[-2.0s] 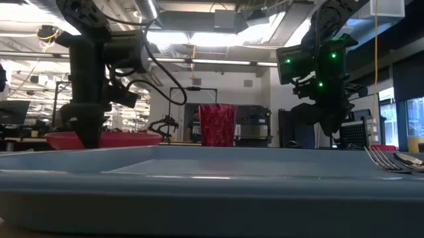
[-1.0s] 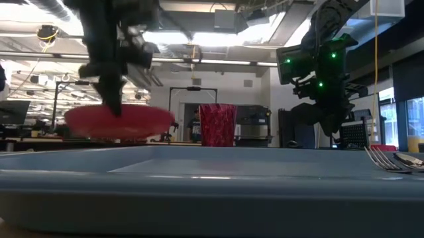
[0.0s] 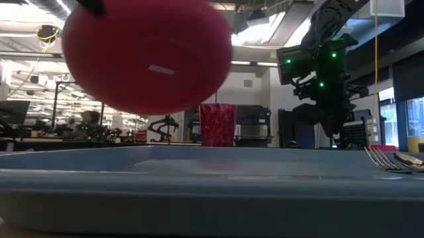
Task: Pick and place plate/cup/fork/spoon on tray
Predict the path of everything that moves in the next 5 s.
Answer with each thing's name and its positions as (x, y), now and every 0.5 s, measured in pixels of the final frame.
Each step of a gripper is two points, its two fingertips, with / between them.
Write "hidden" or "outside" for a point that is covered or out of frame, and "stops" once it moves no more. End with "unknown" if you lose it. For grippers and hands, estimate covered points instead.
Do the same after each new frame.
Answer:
red plastic plate: (147, 46) (242, 41) (283, 48) (288, 86) (284, 140) (290, 152) (293, 153) (300, 153) (305, 153) stops
robot's left gripper: (106, 17)/(106, 17) (137, 2)/(137, 2) (182, 29)/(182, 29) (196, 56)/(196, 56) (201, 55)/(189, 53) (171, 94)/(163, 93) (145, 128)/(137, 128) (152, 138)/(145, 138) (166, 120)/(161, 121) (202, 103)/(199, 105) (210, 101)/(208, 103)

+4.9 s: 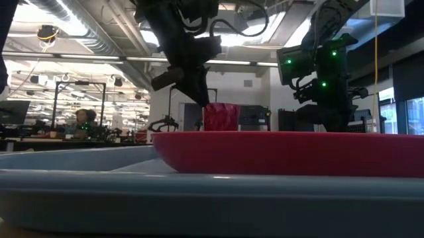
translucent red cup: (221, 128) (221, 128) (221, 128) (221, 128) (220, 128) (219, 127) (219, 127) (219, 126) (218, 126) (216, 124) (204, 105)
robot's left gripper: (207, 103)/(205, 105) (215, 98)/(213, 100) (220, 96)/(217, 99) (217, 101)/(214, 102) (212, 104)/(210, 105) (213, 104)/(210, 105) (211, 105)/(209, 106) (213, 104)/(210, 105) (216, 111)/(213, 113) (211, 113)/(211, 113) (198, 84)/(198, 85)

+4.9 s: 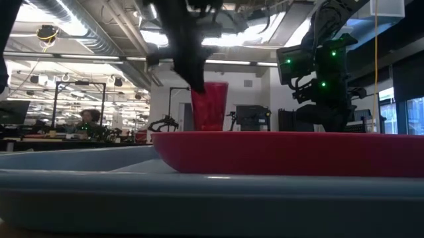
translucent red cup: (209, 108) (185, 93) (165, 102) (174, 108) (180, 112) (185, 113) (187, 113) (188, 115) (189, 117) (187, 119) (185, 120)
robot's left gripper: (202, 93)/(202, 94) (174, 69)/(174, 69) (151, 74)/(150, 74) (166, 74)/(165, 74) (171, 82)/(168, 82) (174, 84)/(172, 84) (178, 83)/(174, 83) (184, 85)/(177, 85) (184, 85)/(178, 85) (185, 72)/(178, 72) (167, 47)/(162, 49)

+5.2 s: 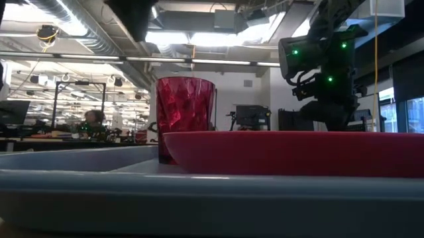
robot's left gripper: (145, 41)/(140, 43) (122, 10)/(120, 10) outside outside outside (98, 2)/outside (102, 17)/(94, 11) (109, 26)/(102, 21) (119, 50)/(115, 45) (116, 82)/(113, 78) (116, 98)/(113, 95)
robot's right gripper: (335, 139)/(338, 135) (358, 120)/(359, 115) (351, 101)/(352, 96) (335, 33)/(336, 34) outside/(363, 2) outside (393, 6)/(379, 14) (367, 11)/(357, 18) (343, 36)/(338, 41) (331, 61)/(329, 65) (331, 61)/(329, 65)

